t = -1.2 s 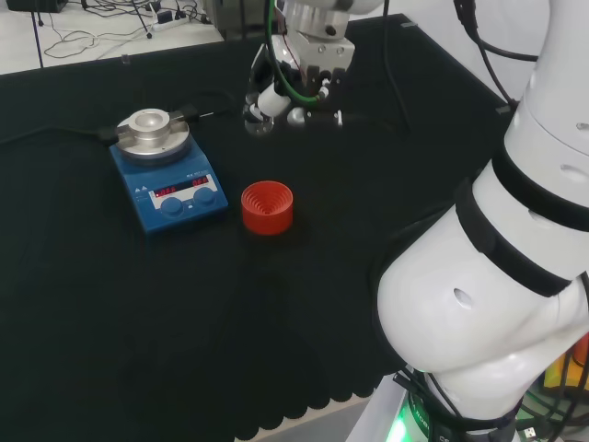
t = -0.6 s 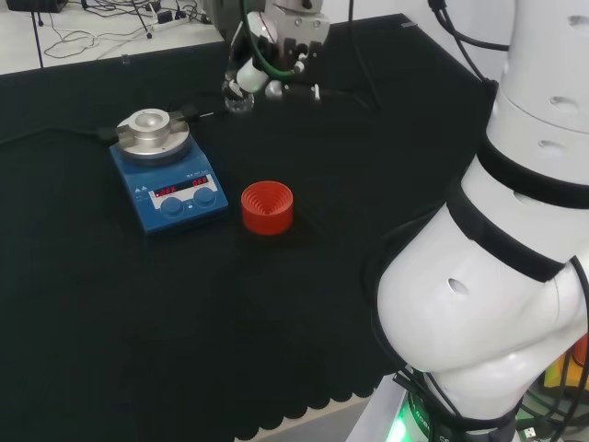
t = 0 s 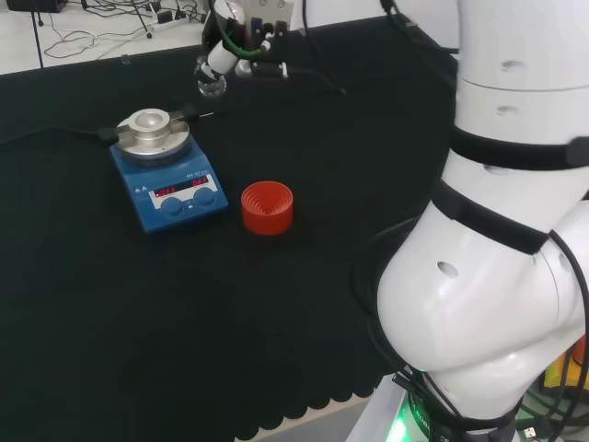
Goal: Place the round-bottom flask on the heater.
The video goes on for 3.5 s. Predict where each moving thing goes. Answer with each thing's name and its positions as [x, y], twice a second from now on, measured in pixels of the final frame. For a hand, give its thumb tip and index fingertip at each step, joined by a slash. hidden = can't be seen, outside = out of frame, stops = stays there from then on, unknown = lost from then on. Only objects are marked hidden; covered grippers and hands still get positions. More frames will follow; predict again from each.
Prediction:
clear round-bottom glass flask: [211, 80] [185, 86] [165, 95] [151, 103] [148, 109] stops
five-fingered robot hand: [202, 75]/[203, 61] [177, 80]/[177, 66] [156, 90]/[156, 76] [143, 98]/[142, 84] [140, 103]/[140, 88] [140, 106]/[141, 88] [139, 100]/[144, 78] [143, 98]/[151, 69]

